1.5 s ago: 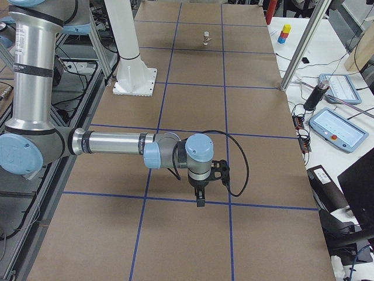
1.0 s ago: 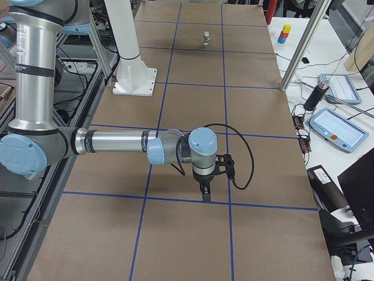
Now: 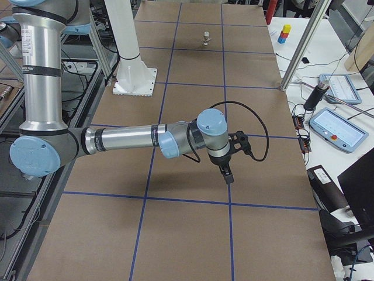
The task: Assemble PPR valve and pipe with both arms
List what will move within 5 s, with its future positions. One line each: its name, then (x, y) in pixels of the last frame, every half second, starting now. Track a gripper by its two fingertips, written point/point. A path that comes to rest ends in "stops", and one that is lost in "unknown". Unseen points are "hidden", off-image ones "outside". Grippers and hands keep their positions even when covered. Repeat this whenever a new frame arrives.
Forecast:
robot's left gripper: outside (215, 9)/(213, 13) (209, 25)/(207, 30) (205, 32)/(204, 37) (205, 34)/(204, 39) (206, 36)/(205, 40) (206, 35)/(204, 39) (206, 36)/(204, 39) (206, 36)/(204, 40) (206, 37)/(205, 39) (210, 38)/(209, 41)

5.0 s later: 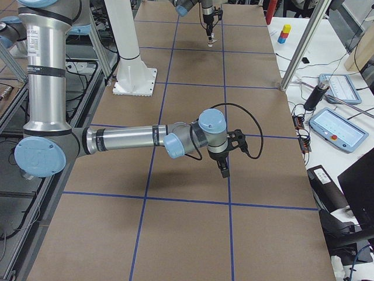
white PPR valve with handle: (211, 40) (211, 51) (210, 63) (210, 72) (209, 78) stops
robot's left gripper: (211, 38)/(210, 41) (210, 48)/(210, 51) (211, 61)/(212, 65) (208, 70)/(209, 74) (209, 75)/(209, 79) (209, 76)/(210, 80) (209, 73)/(210, 81) (210, 59)/(210, 67) (210, 32)/(206, 39) (213, 21)/(208, 28) (212, 22)/(207, 28)
robot's right gripper: (219, 157)/(225, 175) (219, 157)/(225, 174) (219, 156)/(225, 174) (219, 157)/(225, 174) (219, 157)/(225, 175) (219, 157)/(225, 175) (219, 157)/(225, 175) (219, 156)/(225, 174) (220, 142)/(223, 160) (202, 136)/(204, 152) (195, 133)/(195, 147)

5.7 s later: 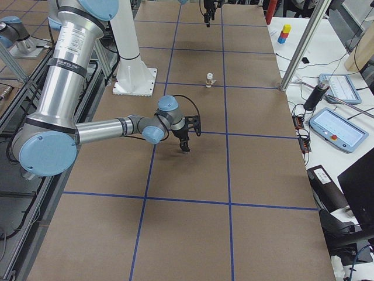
small metal pipe fitting: (186, 150) (186, 150) (186, 150) (191, 144) (200, 133) (210, 118) (213, 101) (214, 84) (212, 73) (209, 70) (210, 70)
robot's left gripper: (212, 22)/(208, 29) (212, 22)/(208, 29) (212, 22)/(208, 29) (212, 22)/(208, 28) (216, 8)/(212, 15) outside/(206, 2) outside stops
robot's right gripper: (188, 139)/(188, 151) (186, 144)/(187, 154) (186, 146)/(186, 151) (189, 142)/(189, 146) (200, 130)/(201, 134) (210, 114)/(211, 118) (218, 93)/(218, 96) (216, 76)/(216, 79) (211, 68)/(211, 71) stops

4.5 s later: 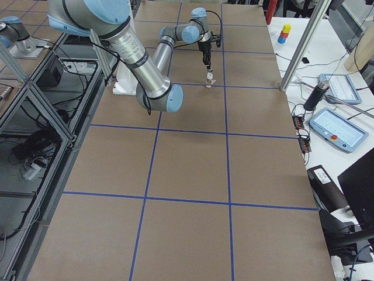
robot's right gripper: (209, 67)/(209, 69) (209, 67)/(209, 69) (211, 65)/(210, 67) (212, 67)/(211, 69) (212, 69)/(212, 71) (211, 69)/(211, 71) (211, 69)/(211, 71) (211, 69)/(211, 71) (211, 69)/(210, 73) (212, 65)/(211, 72) (225, 68)/(226, 76)

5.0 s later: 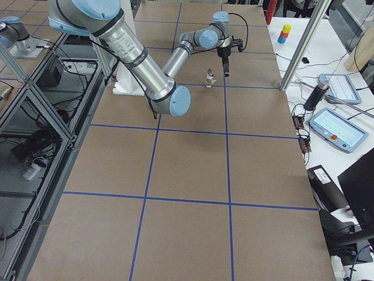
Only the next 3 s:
robot's right gripper: (226, 69)/(227, 77) (234, 95)/(239, 105) (228, 134)/(236, 147) (211, 169)/(217, 187) (209, 182)/(212, 202) (206, 185)/(209, 206) (203, 191)/(205, 213)

